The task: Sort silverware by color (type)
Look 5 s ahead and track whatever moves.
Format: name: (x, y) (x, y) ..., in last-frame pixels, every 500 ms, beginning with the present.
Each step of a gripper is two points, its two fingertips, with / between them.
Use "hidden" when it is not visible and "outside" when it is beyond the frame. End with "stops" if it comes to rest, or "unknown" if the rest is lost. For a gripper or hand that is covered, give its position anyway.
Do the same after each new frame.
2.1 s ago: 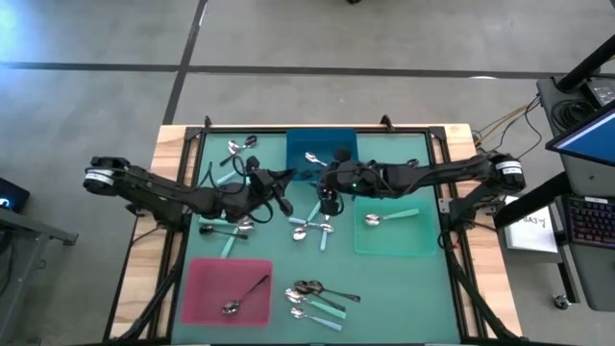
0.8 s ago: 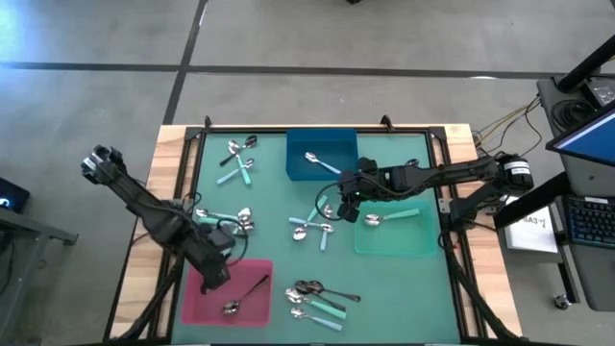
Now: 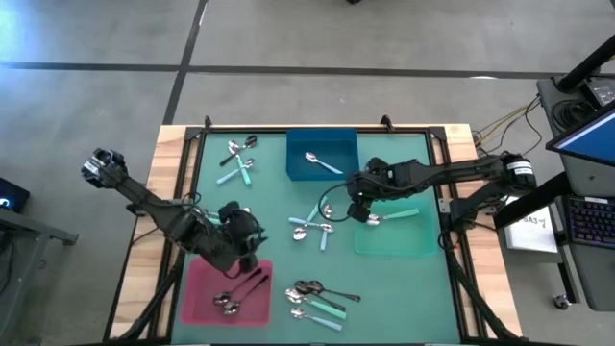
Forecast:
green-handled spoon: (392, 216) (392, 216) (392, 216) (392, 216) (392, 214) (390, 204) (390, 204) (390, 204) (390, 211) (391, 219) (391, 223)
robot's left gripper: (265, 230)/(267, 236) (287, 207)/(289, 213) (301, 194)/(301, 200) (301, 178)/(302, 183) (299, 170)/(300, 175) (297, 162)/(298, 167) (296, 162)/(298, 167) (294, 165)/(295, 170) stops
robot's right gripper: (354, 194)/(358, 187) (369, 181)/(372, 175) (383, 174)/(386, 168) (395, 184)/(395, 178) (391, 184)/(390, 177) (392, 180)/(392, 178) (393, 185)/(393, 185) (395, 178)/(395, 177) (394, 198)/(394, 197) (397, 198)/(397, 198) (400, 195)/(399, 190)

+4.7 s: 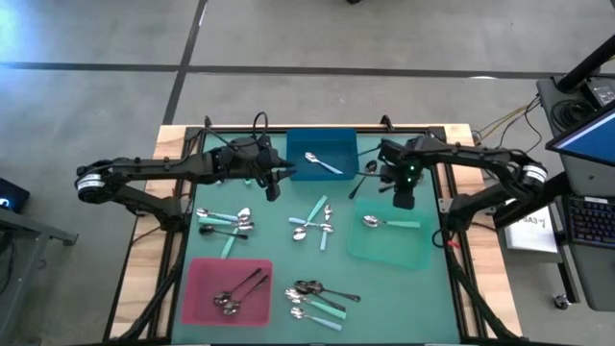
black spoon: (401, 183) (401, 183) (402, 183) (403, 184) (368, 175) (334, 167) (318, 163) stops
robot's left gripper: (294, 166)/(295, 171) (294, 166)/(295, 171) (294, 165)/(295, 170) (294, 164)/(296, 170) (299, 168)/(300, 173) (299, 160)/(300, 165) (307, 153)/(309, 158) (309, 155)/(310, 160) (307, 155)/(309, 159) (312, 156)/(314, 161) (313, 161)/(314, 165)
robot's right gripper: (398, 195)/(399, 194) (402, 187)/(401, 180) (403, 189)/(402, 184) (401, 185)/(401, 185) (371, 160)/(371, 160) (323, 158)/(323, 158) (314, 158)/(314, 158) stops

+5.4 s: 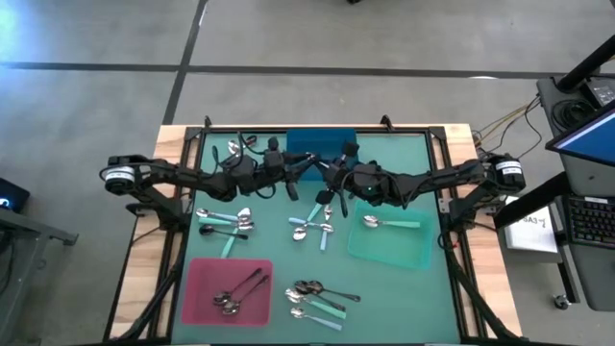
black spoon: (316, 164) (316, 164) (314, 164) (302, 161) (251, 223) (223, 266) (226, 269) (230, 272) (235, 271) stops
robot's left gripper: (311, 154)/(313, 158) (315, 155)/(316, 159) (315, 158)/(315, 158) (300, 158)/(300, 158) (268, 213)/(268, 213) (235, 256)/(235, 256) (232, 259)/(232, 259) (220, 264)/(222, 273) (261, 239)/(261, 249) (295, 205)/(296, 215) (313, 204)/(315, 211)
robot's right gripper: (312, 160)/(312, 160) (312, 161)/(312, 161) (315, 163)/(316, 160) (339, 162)/(343, 156) (362, 175)/(366, 169) (363, 189)/(365, 183) (361, 189)/(364, 182) (359, 188)/(363, 182) (359, 188)/(362, 182) (361, 188)/(364, 182) (365, 189)/(368, 183)

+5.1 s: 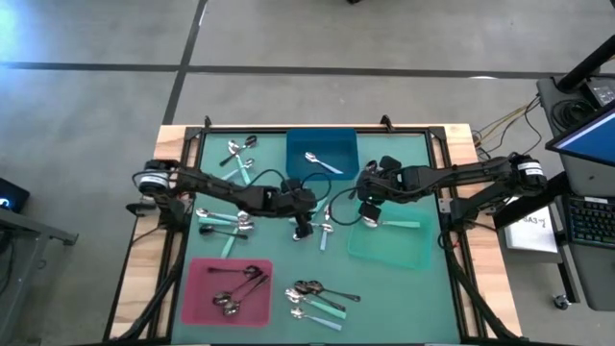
green-handled spoon: (310, 218) (310, 218) (310, 218) (306, 205) (301, 192) (302, 183) (307, 178) (316, 182) (322, 180) (332, 182) (357, 204)
robot's left gripper: (313, 204)/(315, 211) (310, 207)/(313, 213) (311, 213)/(315, 219) (311, 215)/(312, 216) (308, 192)/(309, 193) (295, 176)/(297, 177) (309, 176)/(310, 178) (317, 181)/(318, 183) (318, 181)/(319, 183) (316, 191)/(318, 196) (306, 211)/(307, 216)
robot's right gripper: (366, 189)/(369, 183) (367, 189)/(370, 183) (367, 189)/(370, 183) (368, 189)/(371, 183) (361, 190)/(365, 184) (327, 181)/(330, 176) (321, 176)/(324, 172) (321, 170)/(324, 166) (319, 169)/(320, 167) (336, 171)/(337, 169) (368, 211)/(369, 209)

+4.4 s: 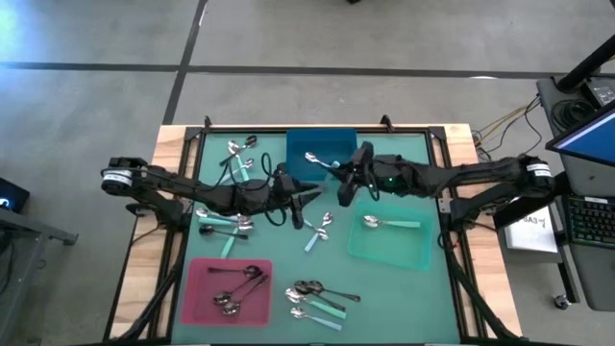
green-handled spoon: (327, 178) (352, 199) (377, 221) (392, 234) stops
blue-handled spoon: (309, 225) (309, 225) (309, 225) (309, 225) (309, 225) (308, 222) (307, 218) (312, 193) (303, 171) (309, 180) (314, 184)
robot's left gripper: (318, 186)/(320, 191) (308, 208)/(309, 213) (291, 218)/(290, 223) (301, 222)/(300, 227) (303, 218)/(302, 222) (299, 219)/(298, 223) (296, 220)/(296, 221) (302, 197)/(302, 199) (298, 175)/(298, 177) (305, 186)/(306, 187) (311, 190)/(312, 191)
robot's right gripper: (327, 168)/(328, 166) (363, 204)/(364, 202) (382, 224)/(383, 221) (381, 226)/(385, 214) (379, 225)/(383, 214) (379, 225)/(383, 213) (379, 225)/(383, 213) (369, 213)/(372, 201) (319, 205)/(323, 193) (310, 189)/(313, 179) (309, 186)/(313, 177)

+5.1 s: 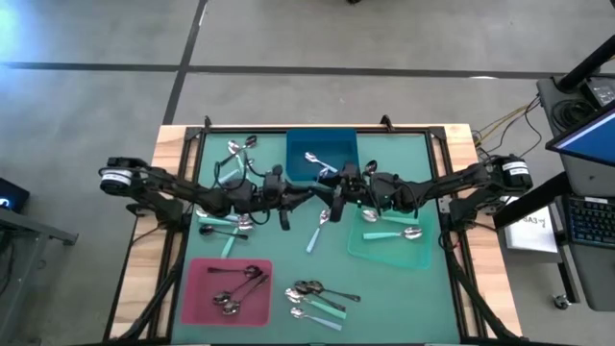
blue-handled spoon: (315, 185) (321, 185) (326, 174) (332, 163) (336, 154) stops
robot's left gripper: (313, 193)/(313, 194) (315, 192)/(316, 195) (314, 188)/(316, 196) (312, 203)/(313, 210) (304, 214)/(306, 220) (307, 226)/(309, 232) (310, 221)/(313, 228) (315, 232)/(318, 238) (313, 231)/(317, 237) (314, 236)/(314, 238) (300, 217)/(301, 218)
robot's right gripper: (309, 185)/(312, 177) (310, 181)/(311, 181) (310, 169)/(310, 168) (331, 135)/(331, 135) (331, 145)/(336, 140) (341, 159)/(348, 151) (355, 172)/(360, 164) (362, 175)/(367, 166) stops

